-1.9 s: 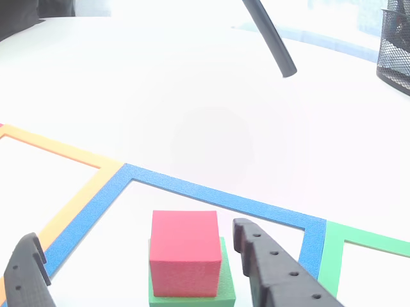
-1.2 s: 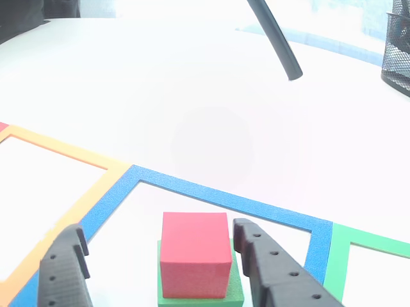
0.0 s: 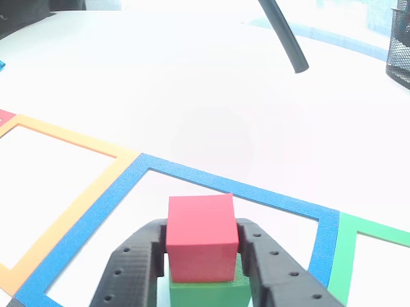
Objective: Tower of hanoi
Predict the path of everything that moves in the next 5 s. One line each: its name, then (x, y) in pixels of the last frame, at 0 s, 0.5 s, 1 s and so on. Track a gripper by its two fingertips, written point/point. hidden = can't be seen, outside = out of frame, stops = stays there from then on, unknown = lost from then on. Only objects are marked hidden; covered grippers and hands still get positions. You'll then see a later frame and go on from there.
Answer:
green block: (209, 267) (193, 283) (177, 300) (159, 276) (127, 234) (76, 213) (1, 242) hidden hidden hidden hidden

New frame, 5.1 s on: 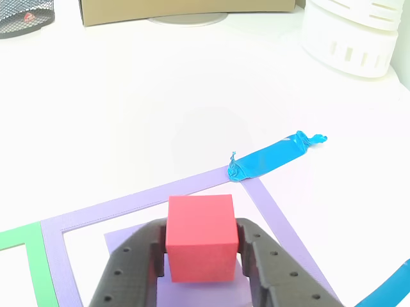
small red cube: (202, 239) (200, 251) (198, 287) (281, 176) (334, 168) (380, 186) (407, 196) hidden hidden hidden hidden
green block: hidden hidden hidden (33, 199) (85, 172) (150, 138) (175, 143) (140, 204) (140, 240) (127, 250) (162, 236)
black two-finger robot gripper: (163, 221)/(240, 221) (115, 222)/(239, 221) (165, 221)/(238, 221) (190, 222)/(238, 221) (187, 222)/(238, 221) (177, 222)/(238, 221) (133, 225)/(238, 221) (35, 233)/(238, 221) (31, 235)/(238, 221) stops

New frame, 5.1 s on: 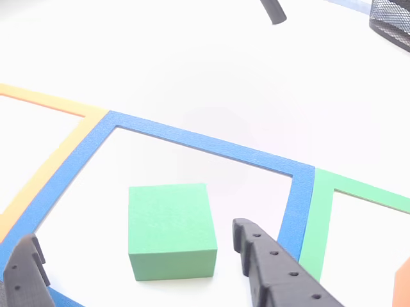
small red cube: hidden hidden hidden hidden hidden hidden (393, 243) (339, 185) (304, 153) (350, 196) (383, 205)
green block: (172, 232) (172, 228) (173, 224) (184, 223) (190, 223) stops
black two-finger robot gripper: (31, 235)/(238, 221) (52, 231)/(238, 221) (74, 226)/(238, 221) (106, 223)/(239, 221) (136, 221)/(242, 221) stops

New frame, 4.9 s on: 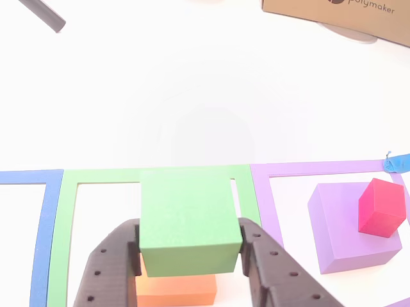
small red cube: (382, 208) (388, 196) (402, 191) (407, 184) (409, 187) (371, 194) (310, 197) (223, 162) (195, 140) (171, 188) (149, 248)
green block: (190, 223) (190, 223) (190, 223) (190, 223) (189, 231) (168, 239) (134, 245) (101, 213) (95, 191) (54, 251) (2, 306)
black two-finger robot gripper: (136, 221)/(242, 221) (136, 221)/(242, 221) (136, 221)/(242, 221) (136, 221)/(242, 221) (101, 224)/(240, 221) (117, 224)/(238, 221) (182, 223)/(238, 221) (195, 223)/(238, 221) (195, 223)/(238, 221) (105, 223)/(238, 221) (54, 230)/(238, 221)

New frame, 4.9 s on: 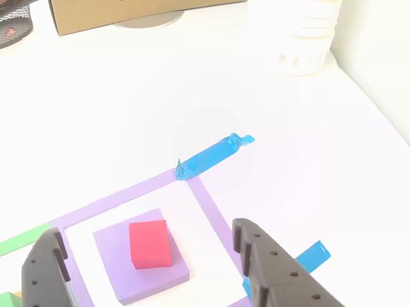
small red cube: (151, 244) (143, 264) (151, 257) (163, 236) (187, 212) (197, 222) (200, 226) stops
green block: (2, 306) hidden hidden hidden hidden hidden hidden hidden hidden (127, 217) (188, 167)
black two-finger robot gripper: (54, 230)/(238, 221) (53, 230)/(238, 221) (57, 229)/(238, 221) (76, 226)/(238, 221) (89, 224)/(238, 221) (91, 224)/(238, 221) (133, 222)/(238, 221) (164, 221)/(238, 221) stops

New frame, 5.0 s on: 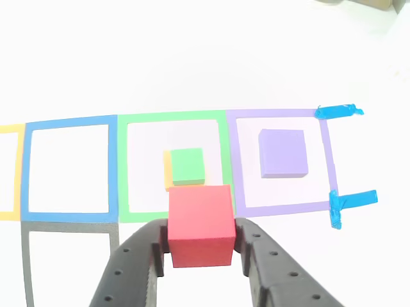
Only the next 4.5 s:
small red cube: (202, 226) (202, 226) (202, 226) (202, 226) (202, 226) (202, 226) (199, 248) (194, 257) (143, 254) (110, 182)
green block: (188, 167) (206, 185) (191, 249) (189, 272) (185, 262) (188, 252) (188, 255) (183, 263) (139, 250) (109, 180)
black two-finger robot gripper: (164, 221)/(238, 221) (164, 221)/(238, 221) (164, 221)/(238, 221) (164, 221)/(238, 221) (164, 221)/(238, 221) (164, 221)/(238, 221) (156, 221)/(238, 221) (90, 224)/(238, 221) (175, 223)/(238, 221) (197, 223)/(238, 221)

